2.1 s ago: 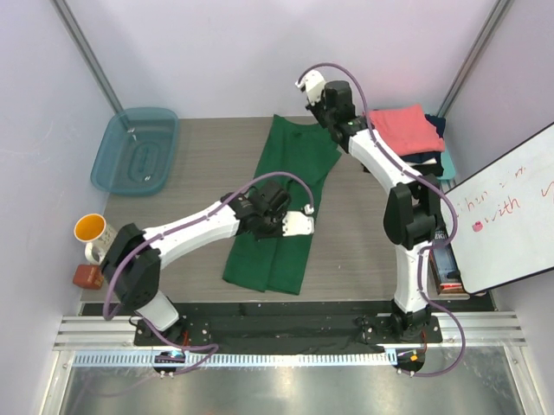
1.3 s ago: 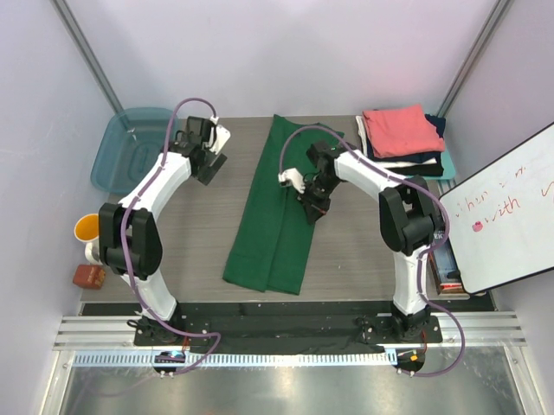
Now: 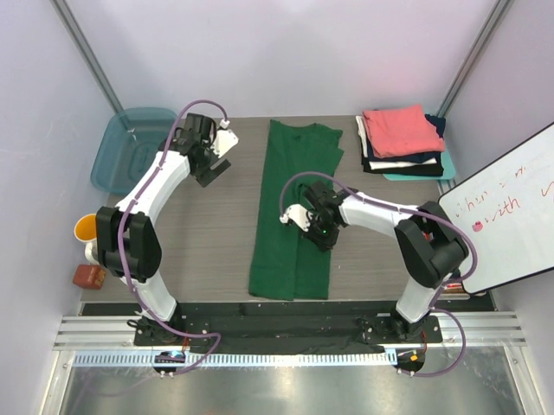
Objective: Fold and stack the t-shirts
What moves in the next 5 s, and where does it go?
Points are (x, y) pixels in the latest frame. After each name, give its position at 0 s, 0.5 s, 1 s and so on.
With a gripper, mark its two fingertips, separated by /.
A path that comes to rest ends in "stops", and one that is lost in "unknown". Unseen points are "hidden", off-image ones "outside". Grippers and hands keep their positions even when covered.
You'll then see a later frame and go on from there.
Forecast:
green t-shirt: (296, 208) (308, 220) (308, 220) (308, 220) (308, 220) (309, 208) (310, 196) (311, 191) stops
robot's left gripper: (184, 158)/(202, 179) (190, 149)/(207, 170) (237, 158)/(238, 160) (277, 163)/(277, 163) (281, 177)/(281, 177) (278, 172)/(278, 172) (274, 157)/(274, 157) (264, 140)/(271, 151) (247, 124)/(259, 149) (266, 203)/(263, 228) (277, 243)/(267, 267)
robot's right gripper: (324, 250)/(324, 250) (346, 245)/(346, 245) (342, 173)/(342, 173) (331, 161)/(331, 161) (322, 165)/(322, 165) (329, 161)/(329, 161) (329, 145)/(329, 145) (333, 145)/(336, 144) (345, 144)/(362, 127) (369, 253)/(365, 229) (368, 270)/(359, 251)

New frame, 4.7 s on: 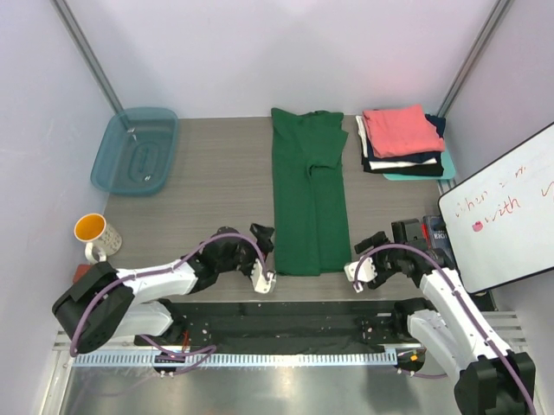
green t-shirt: (311, 191) (311, 191) (311, 191) (311, 191) (311, 191) (311, 191) (310, 195) (307, 205) (306, 204) (306, 200) (306, 198)
robot's left gripper: (271, 230)/(263, 254) (279, 248)/(269, 270) (279, 259)/(273, 274) (284, 261)/(278, 272) (283, 262)/(278, 271) (281, 267)/(281, 267) (277, 255)/(277, 255) (264, 275)/(264, 275) (266, 268)/(266, 268) (268, 228)/(268, 228) (273, 218)/(273, 218)
robot's right gripper: (370, 264)/(363, 242) (367, 274)/(358, 255) (361, 275)/(353, 258) (352, 270)/(346, 257) (350, 274)/(345, 265) (346, 272)/(346, 272) (347, 269)/(347, 269) (347, 280)/(347, 280) (338, 262)/(338, 262) (334, 242)/(334, 242) (332, 224)/(332, 224)

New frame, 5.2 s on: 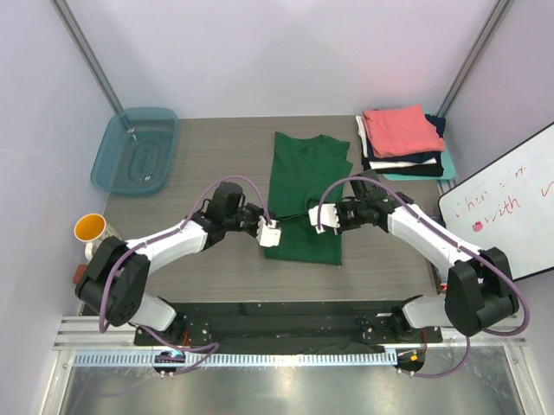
green t-shirt: (306, 197) (307, 195) (309, 191) (311, 188) (312, 186) (312, 186) (312, 186) (311, 187) (288, 209) (282, 227) (282, 227)
robot's left gripper: (273, 216)/(273, 216) (278, 201)/(278, 201) (280, 188)/(279, 191) (274, 157)/(278, 178) (276, 195)/(274, 210) (284, 242)/(279, 253) (291, 230)/(286, 241) (290, 232)/(290, 232) (276, 240)/(276, 240) (265, 253)/(265, 253) (260, 236)/(260, 236)
robot's right gripper: (333, 220)/(333, 220) (334, 207)/(334, 207) (334, 188)/(334, 188) (338, 193)/(347, 166) (344, 228)/(345, 200) (352, 263)/(347, 238) (343, 246)/(339, 221) (342, 238)/(342, 238) (338, 247)/(338, 247) (329, 248)/(329, 247) (315, 216)/(315, 215)

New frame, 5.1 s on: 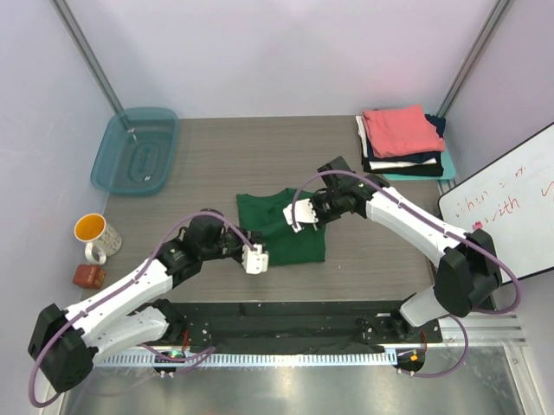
green t-shirt: (282, 227) (282, 218) (282, 209) (280, 198) (280, 193) (279, 188) (275, 183) (273, 179) stops
robot's left gripper: (259, 233)/(259, 233) (259, 206)/(259, 206) (258, 193)/(258, 193) (257, 180)/(257, 180) (254, 172)/(254, 172) (231, 154)/(236, 173) (225, 131)/(236, 148) (212, 148)/(229, 172) (241, 161)/(243, 189) (264, 142)/(260, 167) (271, 153)/(265, 177)
robot's right gripper: (315, 214)/(315, 213) (315, 192)/(315, 192) (310, 178)/(310, 177) (308, 164)/(308, 163) (305, 152)/(305, 151) (302, 160)/(308, 138) (322, 149)/(335, 128) (332, 185)/(342, 161) (318, 168)/(329, 163) (311, 167)/(319, 172) (302, 166)/(310, 171)

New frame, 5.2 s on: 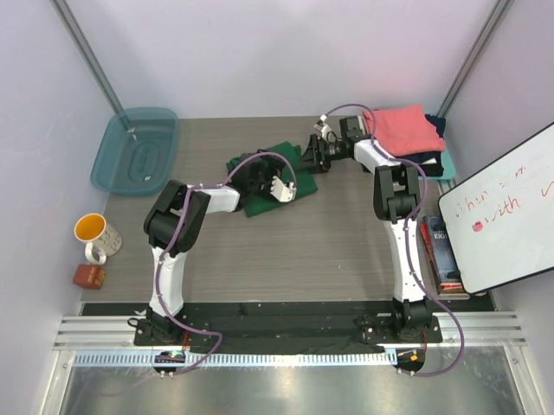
green t-shirt: (273, 179) (272, 180) (280, 168) (313, 153) (345, 140) (354, 129) (359, 127) (362, 126) (370, 122) (381, 117) (382, 117)
robot's left gripper: (271, 154)/(266, 178) (270, 155)/(268, 179) (269, 160)/(269, 183) (264, 146)/(268, 169) (261, 154)/(264, 177) stops
robot's right gripper: (295, 170)/(302, 174) (285, 180)/(288, 182) (291, 179)/(292, 179) (329, 142)/(331, 140) (358, 134)/(360, 132) (366, 115)/(368, 113) (373, 108)/(375, 106) (377, 115)/(380, 113) (381, 119)/(384, 117) (394, 110)/(397, 109) (401, 107)/(404, 105)

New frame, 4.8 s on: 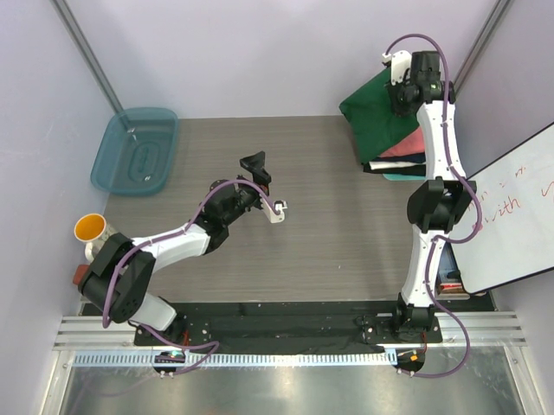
green t-shirt: (380, 117) (387, 118) (394, 120) (396, 121) (398, 121) (397, 122) (392, 124) (391, 126) (394, 126) stops
robot's left gripper: (260, 154)/(263, 177) (260, 154)/(263, 178) (261, 155)/(263, 179) (262, 155)/(263, 179) (264, 155)/(266, 179) (260, 159)/(262, 183) (260, 156)/(263, 180) (260, 157)/(262, 181) (260, 146)/(263, 171) (224, 104)/(250, 129) (188, 139)/(220, 152)
robot's right gripper: (396, 108)/(399, 107) (414, 106)/(417, 104) (419, 124)/(422, 123) (425, 117)/(453, 107) (439, 83)/(439, 83) (381, 127)/(381, 127) (386, 127)/(386, 127) (429, 132)/(429, 132) (434, 142)/(434, 142) (442, 113)/(479, 111) (412, 165)/(443, 168)

